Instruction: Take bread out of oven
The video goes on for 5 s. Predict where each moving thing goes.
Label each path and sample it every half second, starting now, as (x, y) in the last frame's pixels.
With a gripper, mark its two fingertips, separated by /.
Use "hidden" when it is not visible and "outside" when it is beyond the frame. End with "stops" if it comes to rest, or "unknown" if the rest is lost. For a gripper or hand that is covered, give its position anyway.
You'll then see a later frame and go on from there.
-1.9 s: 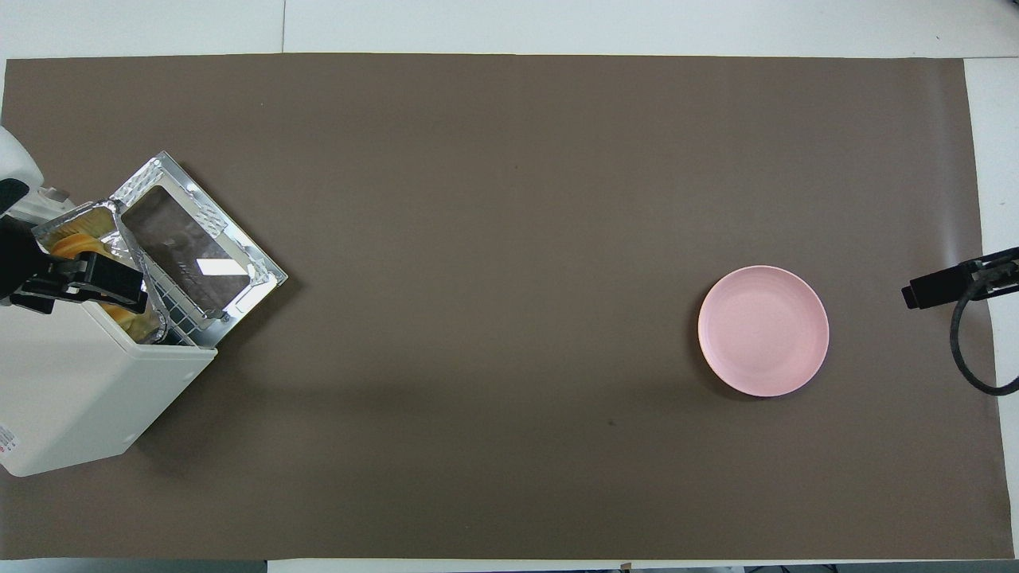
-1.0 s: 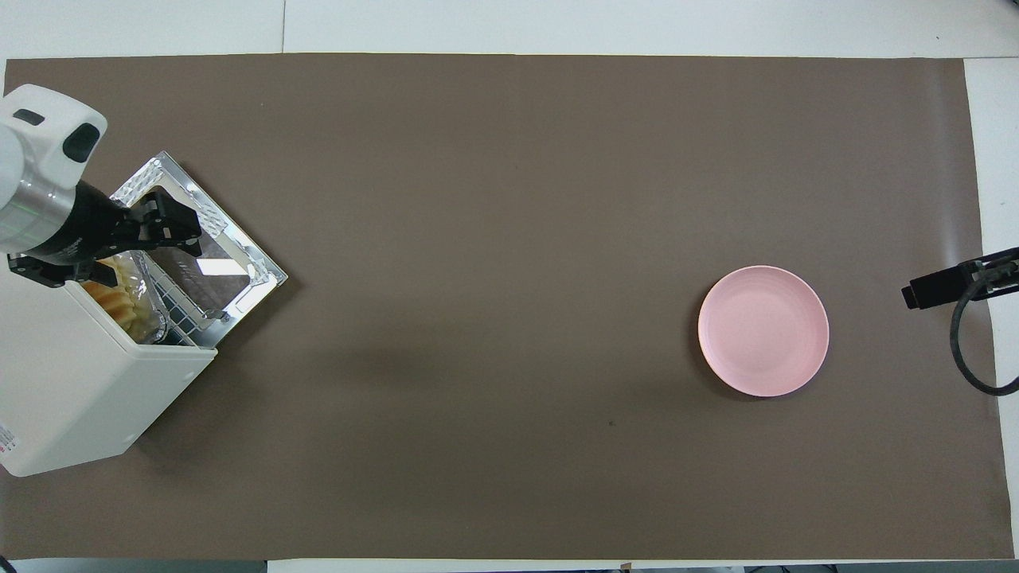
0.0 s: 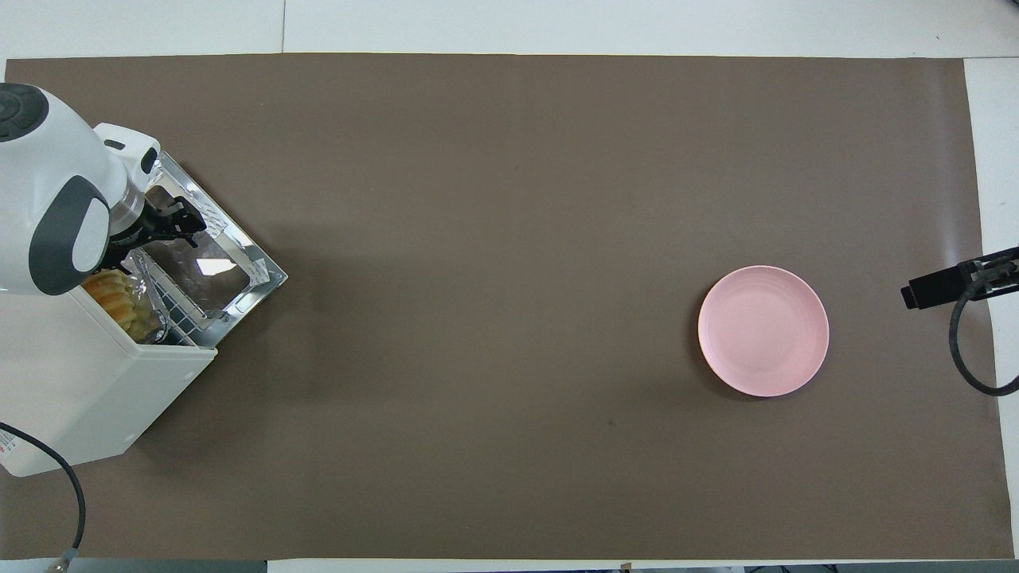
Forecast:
foil tray: (105, 275) (124, 280) (226, 285) (393, 290) (462, 293) stops
golden ridged bread: (99, 280) (116, 282) (218, 283) (383, 282) (451, 282) stops
robot's left gripper: (188, 239)/(126, 265) (177, 258)/(157, 266) (208, 224)/(206, 225) (462, 261)/(461, 261) (506, 292)/(505, 292) (482, 247)/(431, 254) (205, 237)/(127, 253) (154, 316)/(69, 330) (182, 315)/(99, 324) (172, 312)/(88, 322) (169, 311)/(85, 322)
robot's right gripper: (995, 277)/(911, 297) (994, 277)/(911, 297) (994, 277)/(911, 297) (990, 276)/(907, 297) (993, 277)/(909, 297) (999, 277)/(915, 296) (927, 257)/(844, 275) (676, 235)/(609, 254) (551, 241)/(492, 258) (531, 235)/(477, 251) (511, 248)/(483, 257)

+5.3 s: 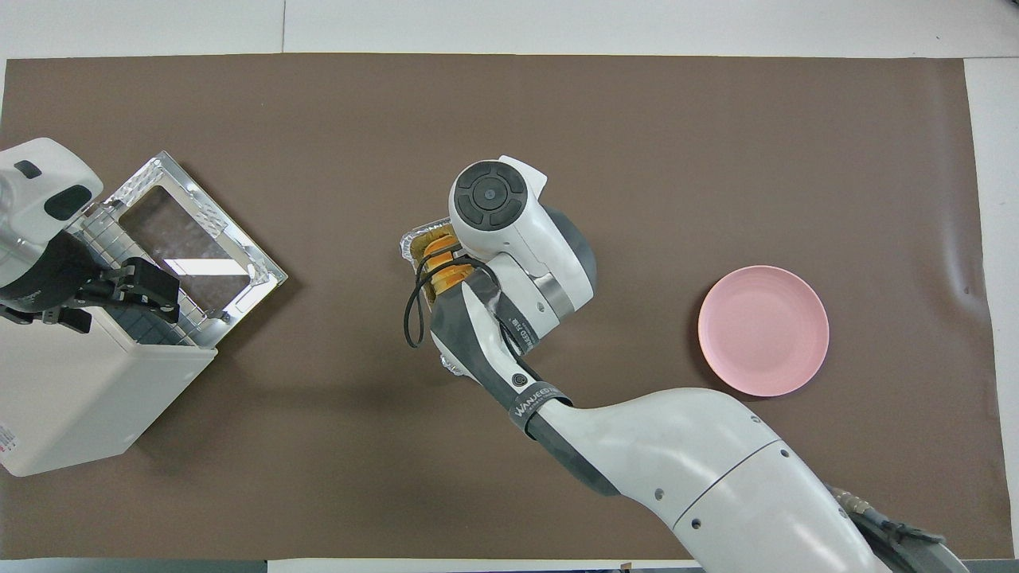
foil tray: (465, 294) (523, 234) (631, 183) (708, 165) (725, 163) (724, 161) (724, 161) (725, 161) (729, 160) (736, 158) (740, 158)
golden ridged bread: (454, 283) (514, 225) (619, 175) (692, 158) (707, 157) (705, 156) (705, 156) (707, 156) (712, 155) (723, 152) (739, 159)
robot's right gripper: (497, 251)/(496, 251) (548, 210)/(547, 210) (679, 145)/(678, 145) (747, 139)/(746, 139) (756, 136)/(754, 136) (784, 132)/(739, 134) (756, 134)/(698, 139) (748, 147)/(693, 151) (731, 150)/(704, 151) (729, 152)/(724, 152) (742, 145)/(736, 145)

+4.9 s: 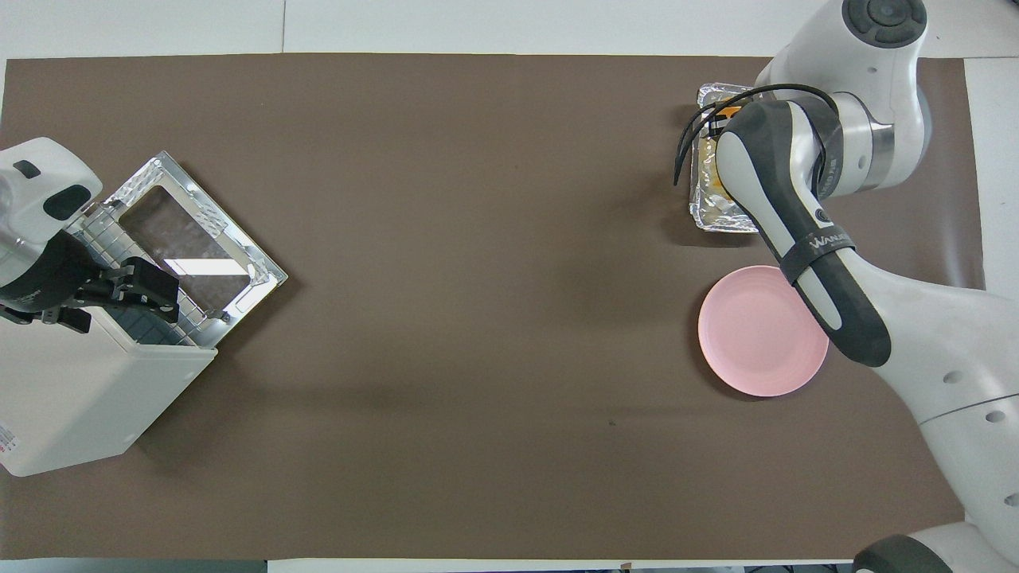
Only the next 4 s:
golden ridged bread: (732, 151) (761, 181) (763, 278) (745, 308) stops
robot's right gripper: (737, 144)/(731, 145) (766, 175)/(759, 175) (768, 274)/(762, 274) (751, 306)/(745, 306) (747, 307)/(738, 307) (784, 303)/(734, 304) (863, 262)/(792, 268) (964, 269)/(879, 286) (1009, 271)/(919, 288)

